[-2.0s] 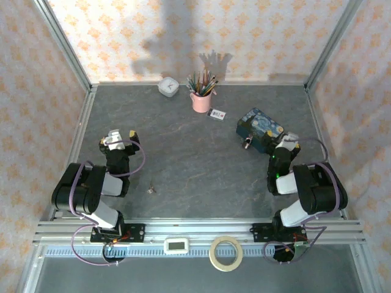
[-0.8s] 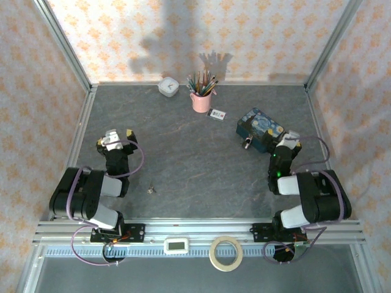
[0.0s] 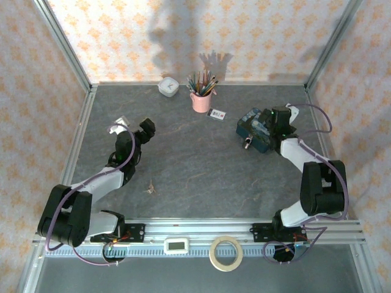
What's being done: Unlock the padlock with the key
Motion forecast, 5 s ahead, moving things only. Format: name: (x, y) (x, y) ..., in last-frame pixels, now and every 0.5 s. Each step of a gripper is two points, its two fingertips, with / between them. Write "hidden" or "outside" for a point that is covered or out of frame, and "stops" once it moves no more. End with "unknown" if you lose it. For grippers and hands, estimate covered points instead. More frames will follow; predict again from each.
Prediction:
blue Starry Night tin box: (260, 130) (260, 130) (242, 136) (209, 144) (186, 132) (178, 129) stops
small metal padlock: (247, 143) (247, 143) (232, 150) (205, 162) (186, 149) (181, 146) stops
small keys on a ring: (151, 189) (151, 189) (151, 189) (151, 189) (151, 189) (151, 189) hidden hidden hidden (192, 189) hidden
robot's left gripper: (131, 130)/(147, 119) (137, 133)/(152, 122) (140, 133)/(154, 122) (140, 133)/(154, 123) (133, 144)/(148, 133) (146, 174)/(162, 166) (153, 185)/(170, 181) (188, 177)/(204, 172) (156, 155)/(170, 144) (144, 154)/(155, 141) (143, 156)/(154, 142)
robot's right gripper: (268, 114)/(285, 126) (265, 126)/(281, 137) (255, 132)/(266, 138) (221, 140)/(232, 142) (193, 123)/(203, 123) (188, 122)/(203, 122) (211, 146)/(226, 147) (215, 146)/(231, 148) (198, 173)/(208, 172) (187, 183)/(194, 181) (190, 185)/(197, 183)

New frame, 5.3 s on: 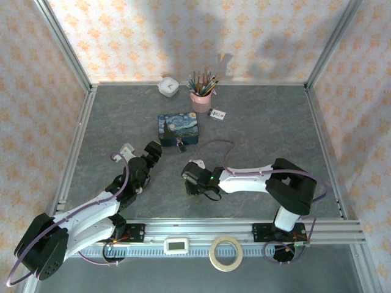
small keys on a ring: hidden hidden (195, 167) (193, 165) (192, 160) (193, 156) (194, 153) (194, 151) (195, 149) (201, 150) (207, 150)
robot's left gripper: (144, 156)/(155, 143) (146, 155)/(157, 143) (167, 151)/(173, 144) (187, 146)/(190, 144) (194, 148)/(196, 148) (192, 145)/(192, 145) (195, 143)/(195, 143) (194, 141)/(194, 141) (193, 139)/(193, 139) (179, 138)/(183, 135) (165, 148)/(174, 143)
robot's right gripper: (190, 187)/(198, 185) (196, 184)/(196, 184) (199, 170)/(199, 170) (192, 164)/(192, 164) (193, 157)/(193, 157) (198, 151)/(202, 148) (198, 149)/(201, 147) (194, 151)/(195, 150) (193, 150)/(193, 150) (194, 150)/(194, 150) (208, 150)/(208, 150)

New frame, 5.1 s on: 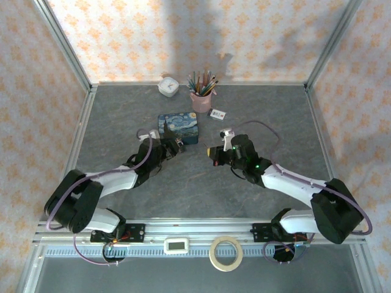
blue Starry Night tin box: (178, 129) (178, 129) (178, 129) (173, 129) (170, 130) (170, 132) (171, 133) stops
small keys on a ring: (208, 150) (209, 153) (210, 152) (209, 152) (207, 154) (200, 157) (194, 156) (190, 156) (190, 155) stops
robot's left gripper: (167, 148)/(176, 144) (178, 150)/(187, 147) (178, 148)/(185, 145) (182, 144)/(184, 143) stops
robot's right gripper: (209, 150)/(209, 150) (211, 151)/(211, 151) (212, 150)/(212, 150) (213, 150)/(213, 150) (209, 152)/(209, 152) (200, 159)/(200, 159) (192, 160)/(192, 160) (192, 156)/(192, 156) (191, 155)/(191, 155) stops

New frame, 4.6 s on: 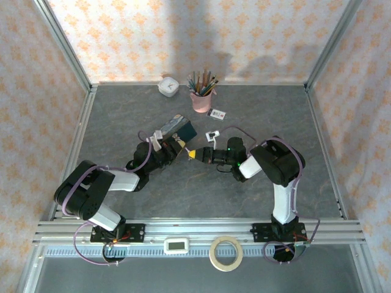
small keys on a ring: (189, 153) (189, 152) (188, 151) (187, 150) (186, 147) (189, 145) (190, 145) (189, 146) stops
robot's right gripper: (190, 154)/(190, 154) (190, 153)/(190, 153) (189, 152)/(189, 152) (188, 149)/(188, 149) (187, 147)/(187, 147) (196, 148)/(198, 150) (196, 149)/(200, 149) (190, 144)/(193, 145) (191, 148)/(191, 149) stops

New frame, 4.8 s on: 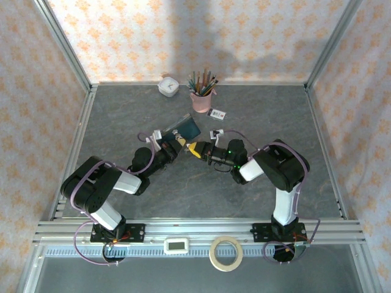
blue Starry Night tin box: (180, 131) (178, 131) (178, 136) (182, 139) (185, 141) (189, 143) (189, 143) (189, 142) (190, 138) (191, 136) (191, 136)
small metal padlock: (180, 139) (180, 142) (181, 144) (183, 151) (186, 157) (188, 160) hidden hidden hidden hidden hidden
small keys on a ring: (188, 146) (188, 148) (189, 150) (191, 156) (193, 163) (194, 166) hidden hidden hidden hidden hidden
robot's left gripper: (184, 142)/(184, 142) (184, 144)/(184, 144) (185, 145)/(185, 145) (186, 148)/(186, 148) (190, 160)/(190, 160) (180, 163)/(184, 158) (150, 152)/(157, 144) (141, 153)/(149, 143) (146, 153)/(152, 144) stops
robot's right gripper: (189, 147)/(189, 147) (190, 147)/(190, 147) (191, 149)/(191, 149) (197, 153)/(197, 159) (205, 158)/(208, 163) (201, 153)/(208, 155) (176, 167)/(188, 163) (185, 164)/(193, 158) (188, 161)/(191, 159) (188, 158)/(191, 157) (192, 162)/(195, 161)

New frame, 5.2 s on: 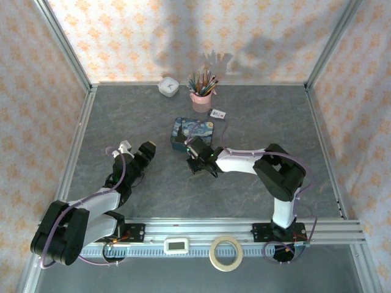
blue Starry Night tin box: (192, 136) (190, 133) (188, 131) (186, 130) (184, 128) (183, 129) (184, 128) (180, 129) (177, 129) (180, 131) (182, 132)
small metal padlock: hidden hidden (179, 147) (178, 146) (176, 145) (174, 145) (176, 145) (174, 145) (172, 145) (165, 148) (158, 142)
small keys on a ring: hidden hidden (186, 158) (185, 157) (184, 155) (182, 156) (183, 155) (182, 154) (180, 154) (177, 154) (167, 148)
robot's left gripper: (146, 152)/(153, 144) (152, 154)/(157, 147) (169, 152)/(173, 147) (169, 148)/(173, 142) (171, 143)/(173, 141) (172, 145)/(175, 141) (176, 140)/(177, 140) (172, 141)/(172, 141) (169, 141)/(169, 141) (166, 142)/(166, 142) (159, 138)/(159, 138)
robot's right gripper: (194, 161)/(195, 161) (194, 154)/(194, 154) (187, 154)/(187, 154) (180, 150)/(180, 150) (180, 150)/(180, 150) (180, 151)/(181, 151) (182, 153)/(184, 150) (189, 134)/(204, 133) (187, 132)/(202, 136) (190, 132)/(199, 136) (194, 133)/(206, 137)

